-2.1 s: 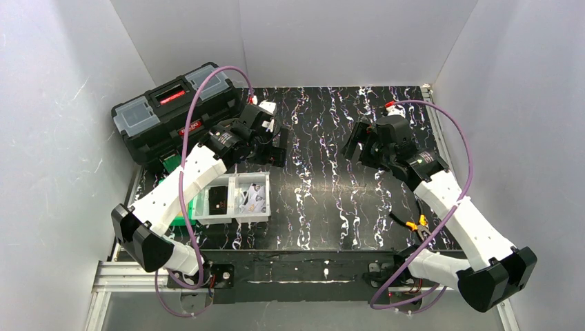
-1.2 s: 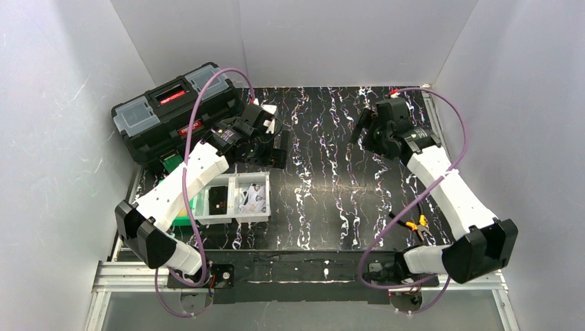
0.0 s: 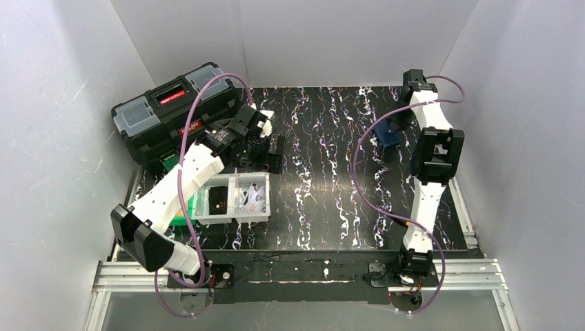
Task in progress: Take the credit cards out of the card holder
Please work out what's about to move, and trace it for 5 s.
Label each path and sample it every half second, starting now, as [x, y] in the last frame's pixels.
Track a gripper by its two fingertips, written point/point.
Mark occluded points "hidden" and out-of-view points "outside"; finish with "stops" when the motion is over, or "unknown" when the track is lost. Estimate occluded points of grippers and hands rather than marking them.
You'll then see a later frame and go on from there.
blue card holder: [388, 133] [385, 136] [376, 146] [358, 168] [339, 189] [339, 189] [339, 190] [336, 191] [314, 201] [310, 202] [309, 202]
left gripper: [280, 172]/[283, 138] [279, 173]/[282, 139] [279, 174]/[282, 140] [280, 175]/[282, 142] [281, 177]/[283, 144] [281, 178]/[282, 144] [280, 178]/[282, 144] [283, 179]/[284, 146] [298, 187]/[296, 153] [303, 196]/[304, 166] [300, 198]/[304, 171]
right gripper: [388, 127]/[396, 133] [385, 129]/[393, 135] [376, 138]/[384, 144] [359, 160]/[366, 165] [341, 181]/[349, 186] [340, 182]/[348, 186] [338, 182]/[347, 185] [335, 183]/[344, 186] [321, 194]/[327, 198] [321, 194]/[327, 198] [323, 191]/[331, 194]

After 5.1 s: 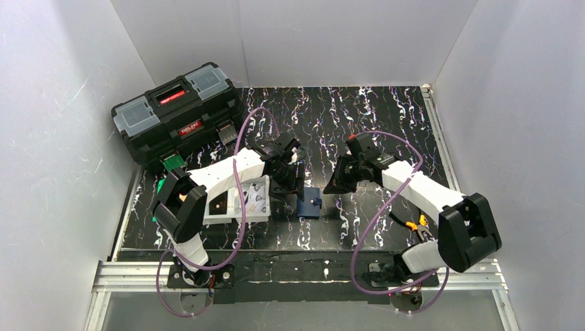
blue card holder: [309, 202] [309, 202] [312, 201] [309, 200] [317, 201] [323, 203] [326, 203] [318, 201] stops
left gripper: [300, 198]/[303, 171] [290, 195]/[293, 171] [289, 194]/[291, 169] [291, 194]/[292, 169] [294, 194]/[295, 170] [295, 197]/[298, 176] [296, 201]/[301, 184] [301, 199]/[307, 188] [314, 198]/[320, 190] [319, 197]/[328, 190] [324, 196]/[337, 189]
right gripper: [324, 191]/[332, 194] [312, 196]/[320, 200] [314, 195]/[322, 199] [318, 190]/[323, 194] [321, 189]/[325, 193] [334, 198]/[338, 201] [349, 206]/[352, 211] [342, 200]/[346, 205] [342, 200]/[346, 205] [344, 196]/[353, 201] [348, 190]/[364, 195]

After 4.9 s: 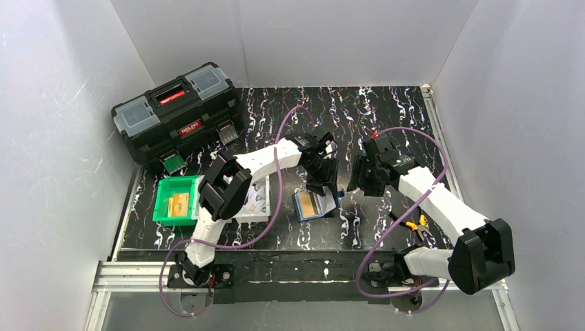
right gripper: [347, 189]/[363, 195] [351, 192]/[366, 198] [346, 194]/[360, 198] [342, 193]/[355, 198] [335, 193]/[345, 198] [332, 197]/[340, 202] [329, 200]/[337, 205] [326, 201]/[335, 205] [326, 201]/[335, 206] [326, 203]/[335, 207] [328, 207]/[336, 212]

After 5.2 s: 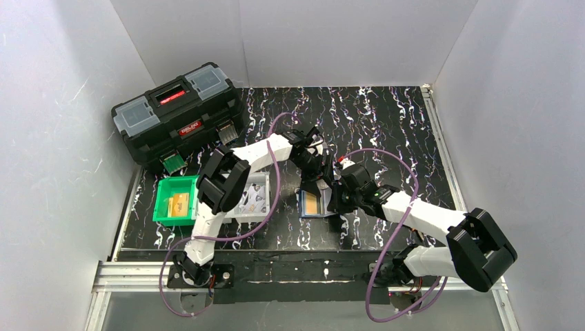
left gripper: [316, 193]/[331, 185] [307, 193]/[321, 188] [298, 198]/[308, 191] [297, 201]/[305, 195] [298, 204]/[305, 199] stops
right gripper: [329, 208]/[336, 213] [327, 208]/[333, 212] [322, 206]/[327, 210] stops

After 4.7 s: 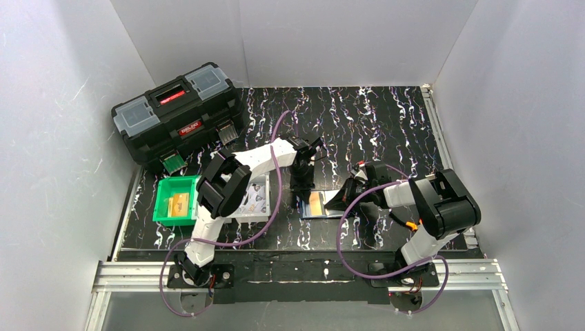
orange credit card: [317, 203] [318, 203] [319, 203] [319, 203] [322, 202] [329, 199] [331, 195] [330, 182] [319, 166] [312, 165] [308, 165]
left gripper: [300, 204]/[306, 200] [299, 204]/[305, 200] [299, 204]/[305, 200] [299, 204]/[305, 200] [298, 204]/[304, 200] [298, 203]/[304, 199] [298, 201]/[305, 197] [296, 189]/[310, 184] [301, 172]/[312, 160] [306, 167]/[315, 157] [307, 163]/[310, 161]
right gripper: [324, 205]/[328, 208] [326, 204]/[329, 207] [325, 203]/[328, 207] [325, 203]/[328, 206] [328, 201]/[330, 204] [335, 198]/[336, 201] [336, 194]/[338, 196] [335, 181]/[337, 184] [324, 165]/[326, 168] [319, 162]/[321, 166] [315, 157]/[322, 173]

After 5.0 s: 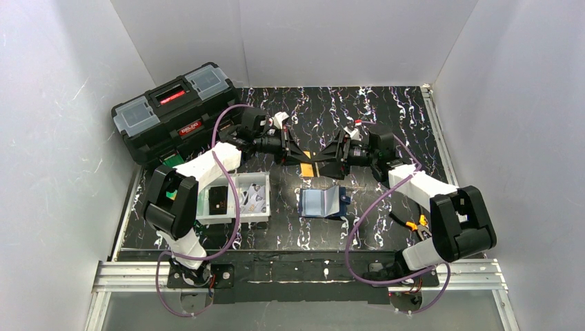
orange credit card: [309, 165] [290, 172] [220, 183] [190, 194] [182, 202] stops
left gripper: [308, 163]/[311, 160] [289, 170]/[292, 167] [218, 177]/[220, 176] [190, 184]/[193, 184] [179, 187]/[186, 187] [177, 187]/[186, 187] [181, 176]/[199, 168] [225, 168]/[239, 154] [258, 173]/[277, 164] stops
right gripper: [315, 157]/[321, 173] [315, 159]/[328, 171] [317, 171]/[334, 184] [319, 175]/[335, 186] [318, 176]/[335, 187] [318, 176]/[335, 187] [319, 176]/[335, 187] [317, 180]/[339, 189] [309, 186]/[334, 191] [300, 189]/[324, 192] [302, 194]/[326, 197]

